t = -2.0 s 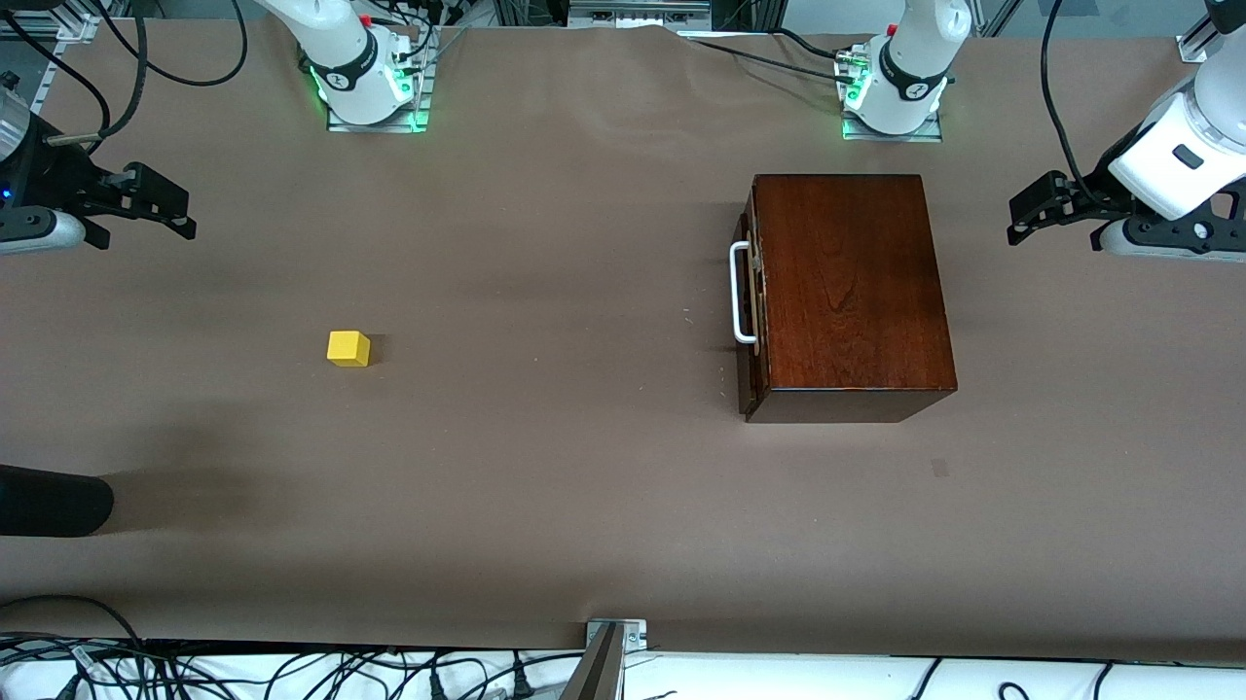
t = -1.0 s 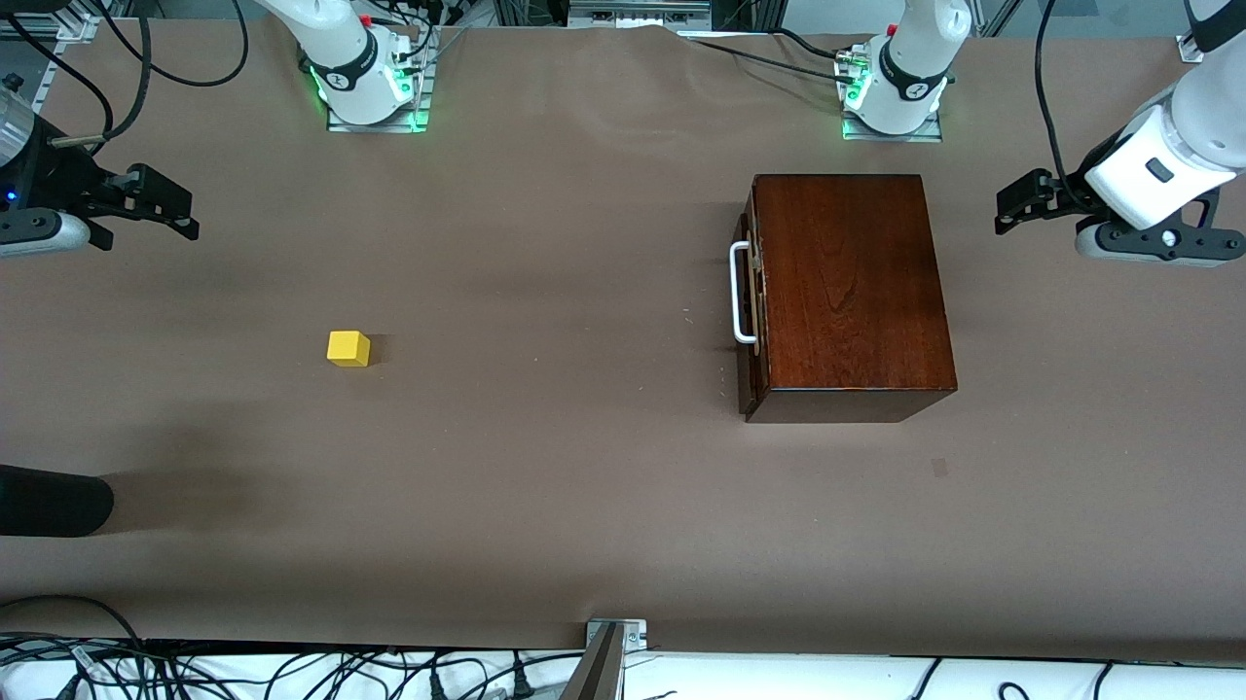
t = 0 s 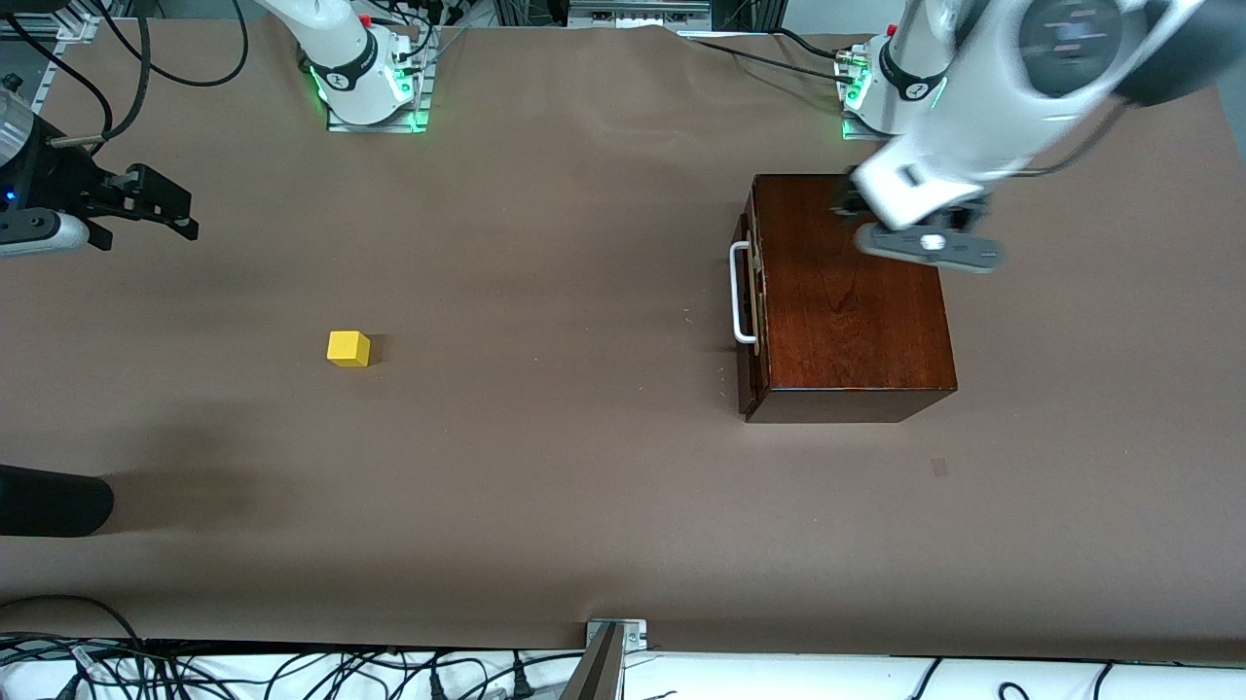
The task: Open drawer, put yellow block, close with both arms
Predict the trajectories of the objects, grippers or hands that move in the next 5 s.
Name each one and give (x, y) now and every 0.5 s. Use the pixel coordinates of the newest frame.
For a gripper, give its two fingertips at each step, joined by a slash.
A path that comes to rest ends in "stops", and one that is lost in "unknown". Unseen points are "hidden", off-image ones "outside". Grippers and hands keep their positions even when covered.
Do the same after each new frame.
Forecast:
wooden drawer with white handle: (750, 296) (750, 296) (750, 296) (750, 296) (749, 296) (744, 296) (733, 296) (727, 296) stops
robot's left gripper: (849, 213)/(922, 227) (729, 247)/(796, 251) (692, 268)/(752, 270) (690, 283)/(745, 283) (685, 290)/(739, 290) (671, 292)/(724, 290) (642, 295)/(695, 294) (613, 292)/(666, 290) (614, 282)/(670, 280) (698, 256)/(767, 255) (868, 270)/(946, 274)
robot's right gripper: (113, 243)/(193, 234) (113, 243)/(192, 234) (113, 243)/(192, 234) (113, 243)/(192, 234) (113, 243)/(192, 234) (113, 243)/(192, 234) (113, 243)/(192, 234) (113, 243)/(192, 234) (113, 243)/(192, 234) (112, 243)/(191, 234) (134, 272)/(211, 263)

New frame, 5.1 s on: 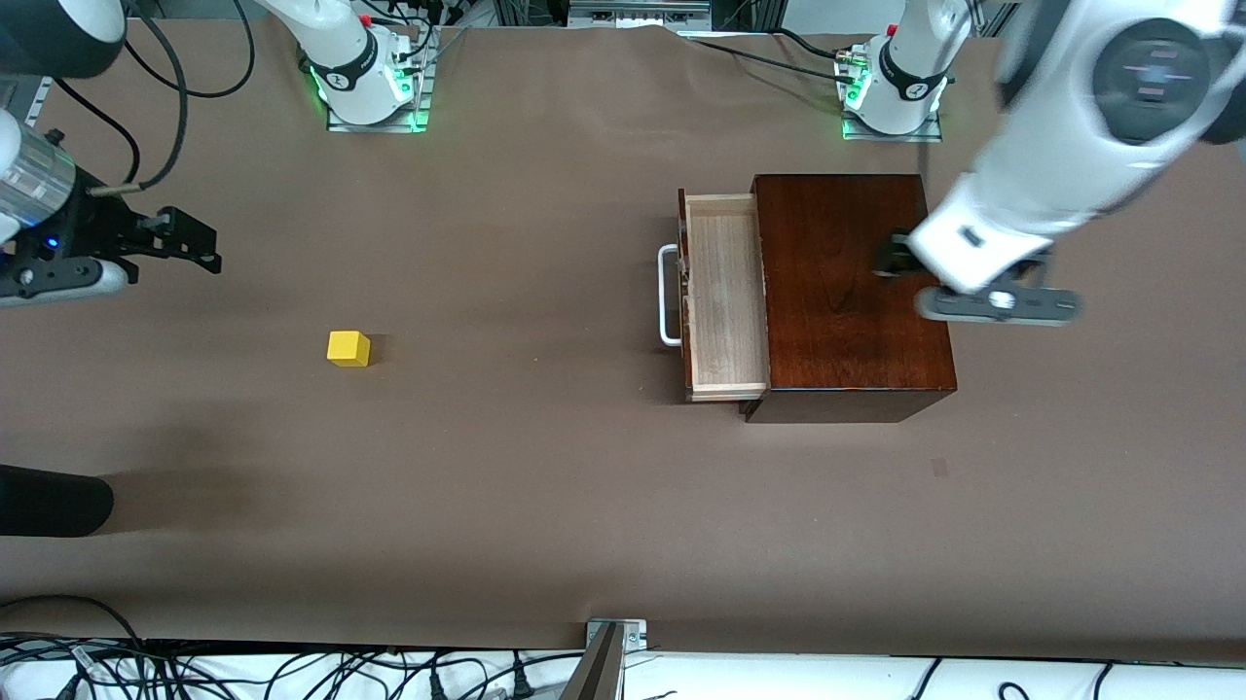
yellow block: (349, 348) (349, 348) (349, 348) (349, 348) (349, 348) (349, 348) (349, 348) (356, 347) (393, 344) (431, 341) (533, 311)
robot's left gripper: (893, 272)/(972, 276) (1020, 284)/(1100, 280) (1020, 264)/(1101, 261) (1035, 263)/(1115, 260) stops
robot's right gripper: (139, 276)/(215, 267) (182, 301)/(253, 292) (230, 349)/(293, 340) (275, 374)/(331, 367) (315, 363)/(367, 360) (316, 357)/(367, 355) (321, 349)/(370, 348) (332, 352)/(362, 351) (318, 361)/(349, 359) (361, 359)/(395, 349) (526, 322)/(551, 296)

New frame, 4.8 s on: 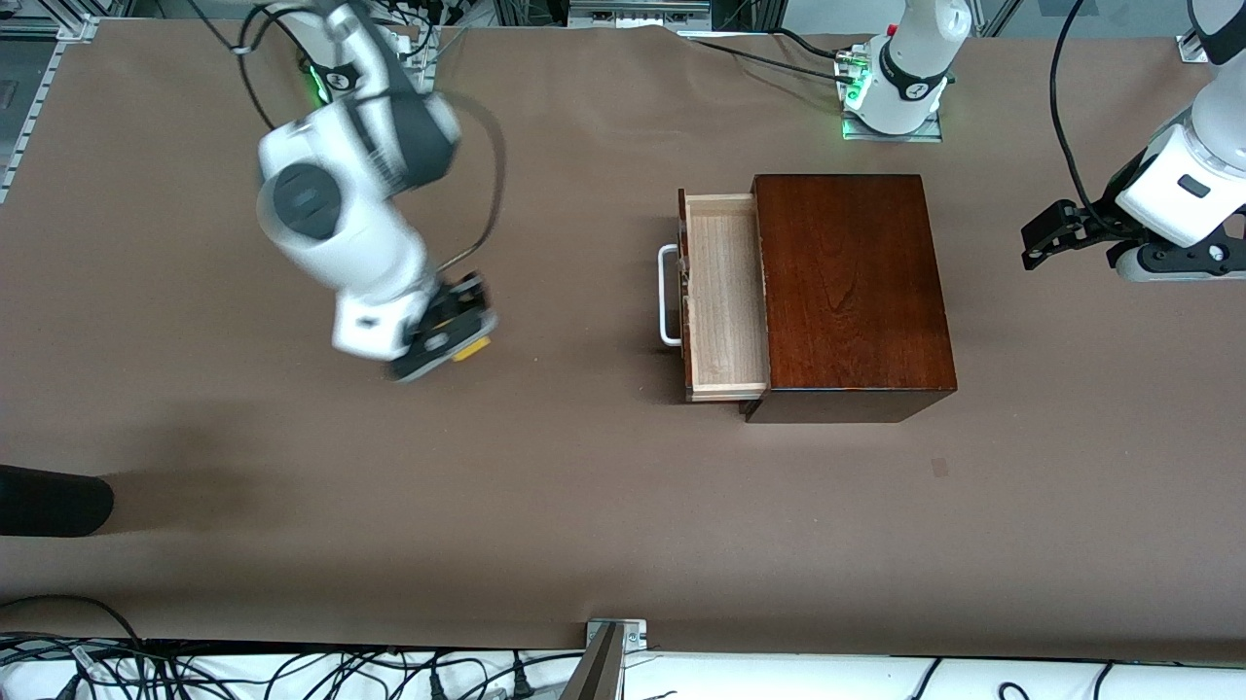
yellow block: (467, 338) (611, 280) (686, 244) (705, 242) (706, 247) stops
robot's right gripper: (441, 346)/(472, 327) (602, 293)/(619, 264) (696, 257)/(700, 228) (707, 253)/(707, 226) (708, 259)/(707, 232) (708, 261)/(707, 234) (713, 256)/(712, 230) (718, 252)/(716, 226) (712, 264)/(710, 237) (709, 276)/(708, 232) (630, 264)/(651, 207)

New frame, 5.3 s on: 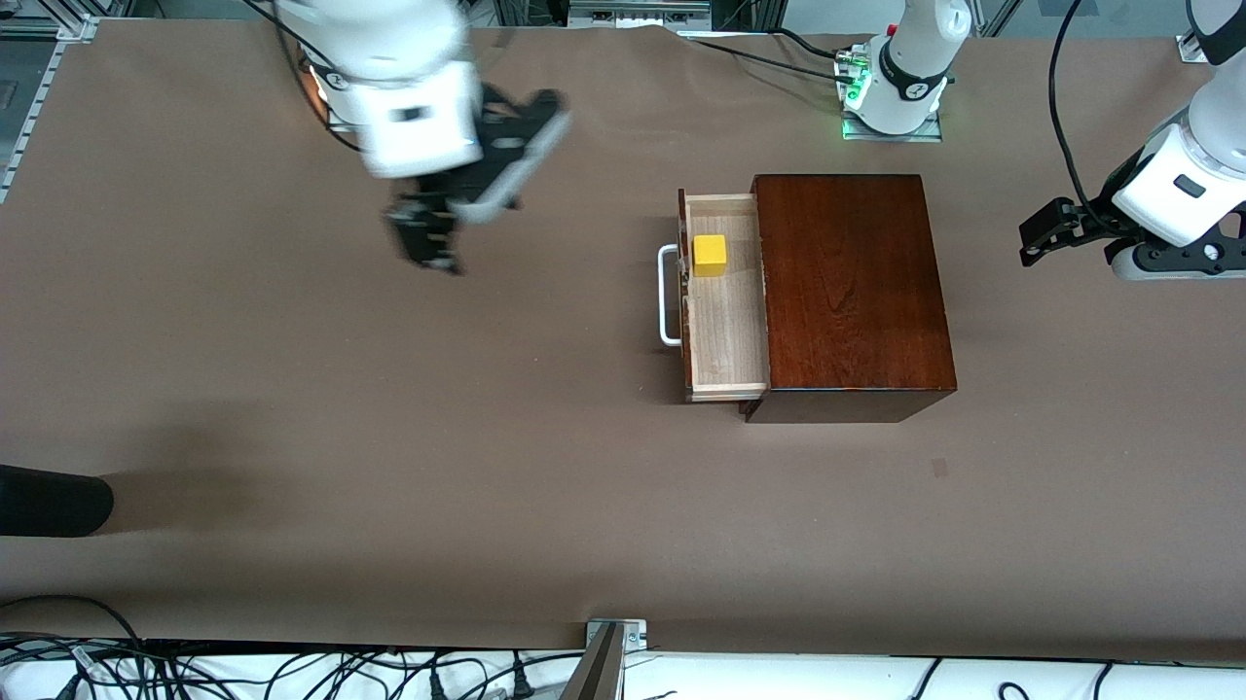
wooden drawer with white handle: (718, 296) (718, 296) (718, 296) (718, 296) (718, 296) (718, 296) (718, 296) (721, 296) (731, 296) (745, 296) (747, 296)
robot's left gripper: (1028, 254)/(1108, 252) (1005, 237)/(1082, 243) (942, 196)/(1009, 231) (828, 162)/(872, 216) (739, 196)/(760, 258) (664, 263)/(663, 322) (638, 270)/(628, 323) (652, 269)/(642, 321) (676, 269)/(666, 321) (712, 268)/(704, 321) (730, 275)/(724, 328)
robot's right gripper: (466, 271)/(517, 211) (222, 270)/(299, 215) (181, 243)/(257, 209) (180, 260)/(255, 244) (164, 260)/(241, 246) (152, 260)/(230, 248) (148, 259)/(227, 248) stops

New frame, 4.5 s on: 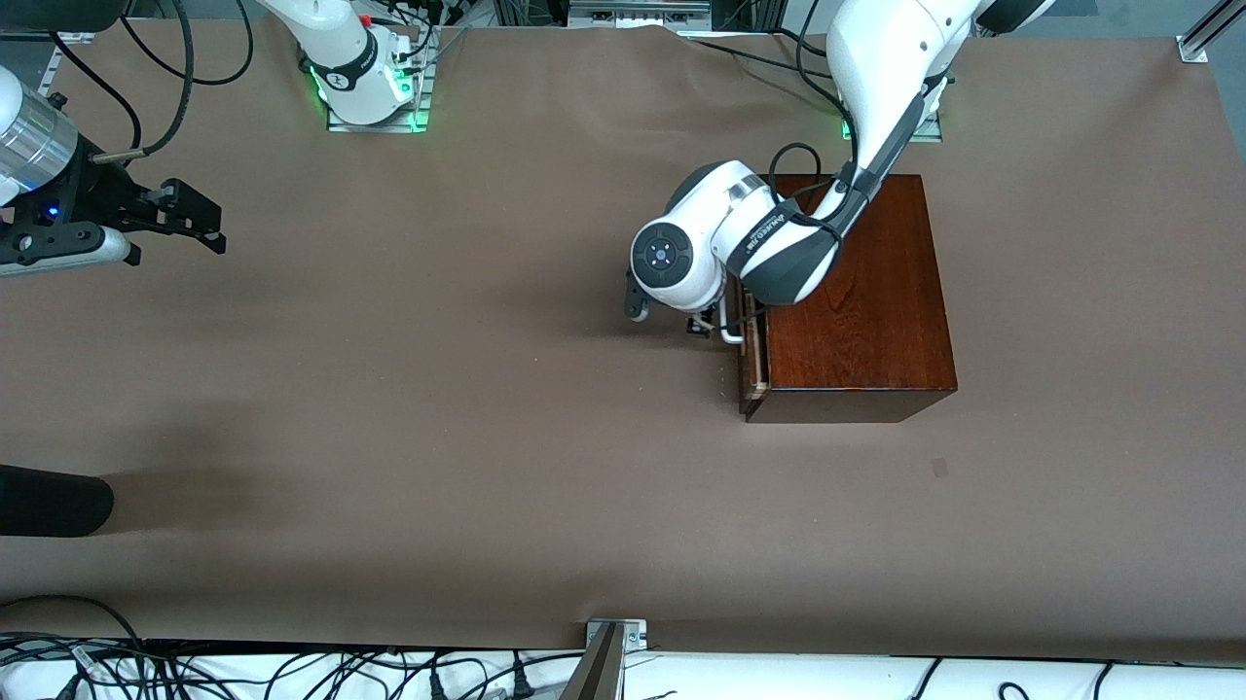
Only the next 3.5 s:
robot's left gripper: (715, 269)/(707, 321) (730, 275)/(724, 328) (710, 257)/(723, 313) (815, 265)/(857, 321) (935, 291)/(1011, 328) (1008, 261)/(1090, 274) (1017, 250)/(1098, 260) (1019, 251)/(1100, 260)
robot's right gripper: (141, 258)/(219, 248) (141, 258)/(219, 248) (141, 258)/(219, 248) (141, 258)/(219, 248) (139, 256)/(217, 247) (133, 267)/(211, 258) (90, 247)/(169, 243) (121, 246)/(200, 237)

